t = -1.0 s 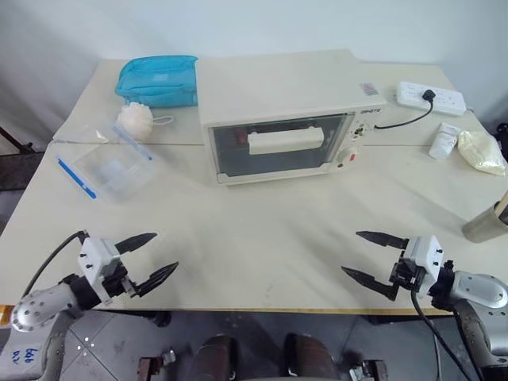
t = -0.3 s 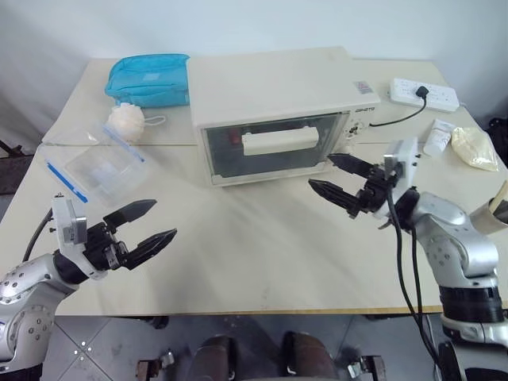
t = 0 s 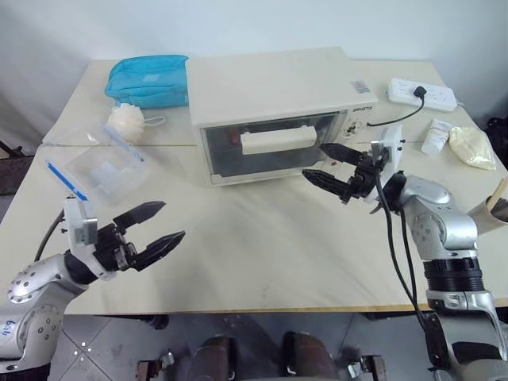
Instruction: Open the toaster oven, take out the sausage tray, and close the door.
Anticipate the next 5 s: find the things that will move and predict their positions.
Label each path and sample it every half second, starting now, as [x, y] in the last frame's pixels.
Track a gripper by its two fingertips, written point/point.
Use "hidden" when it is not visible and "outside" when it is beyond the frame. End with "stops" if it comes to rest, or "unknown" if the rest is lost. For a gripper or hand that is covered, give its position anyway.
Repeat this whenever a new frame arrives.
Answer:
glass toaster oven door: [273, 148] [275, 155] [280, 175] [282, 182] [279, 206] [278, 208] [272, 208] [271, 209] [265, 205] [267, 205] [270, 206]
metal baking tray: [267, 133] [267, 133] [267, 133] [267, 133] [269, 133] [267, 133] [259, 133] [258, 133] [256, 138] [264, 164] [273, 179]
red sausage: [233, 131] [233, 131] [233, 131] [233, 131] [236, 132] [233, 131] [225, 131] [224, 131] [224, 137] [230, 164] [250, 177]
left gripper: [166, 203]/[186, 232] [170, 206]/[189, 233] [187, 167]/[194, 179] [231, 171]/[232, 174] [236, 208]/[237, 211] [216, 200]/[226, 215] [191, 184]/[213, 206] [202, 161]/[223, 184] [209, 142]/[228, 163] [206, 139]/[226, 159] [204, 179]/[207, 182]
right gripper: [319, 146]/[302, 171] [308, 156]/[292, 187] [313, 185]/[305, 225] [319, 191]/[307, 231] [386, 213]/[360, 242] [310, 141]/[287, 179] [272, 128]/[262, 156] [257, 135]/[256, 147] [252, 149]/[253, 154] [260, 183]/[263, 189] [271, 198]/[273, 204]

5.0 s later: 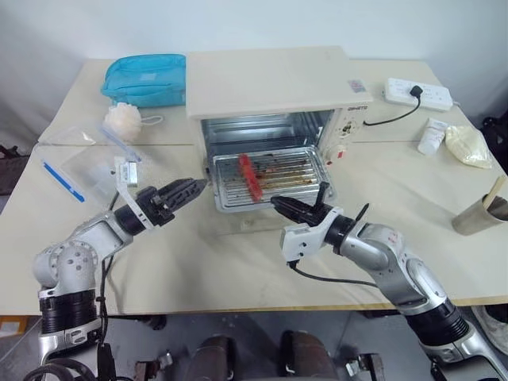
glass toaster oven door: [270, 206] [270, 206] [268, 206] [271, 206] [271, 206] [274, 200] [273, 156] [276, 145] [288, 144] [288, 144] [275, 145]
metal baking tray: [273, 179] [257, 181] [260, 188] [207, 216] [140, 221] [117, 212] [127, 214] [178, 228] [250, 214] [292, 229] [280, 229]
red sausage: [250, 177] [261, 171] [256, 187] [206, 221] [141, 237] [123, 227] [131, 229] [173, 238] [237, 226] [301, 219] [292, 220]
left gripper: [204, 179]/[207, 182] [218, 185]/[216, 190] [224, 197]/[221, 202] [175, 229]/[174, 235] [116, 249]/[119, 254] [99, 244]/[103, 249] [104, 244]/[108, 249] [145, 246]/[146, 250] [214, 221]/[213, 225] [259, 224]/[256, 227] [245, 221]/[241, 225]
right gripper: [271, 198]/[273, 204] [260, 201]/[263, 206] [263, 210]/[268, 221] [313, 195]/[306, 233] [344, 218]/[344, 221] [328, 206]/[328, 209] [336, 154]/[334, 157] [347, 192]/[337, 224] [370, 231]/[355, 271] [379, 244]/[360, 285] [375, 240]/[356, 278]

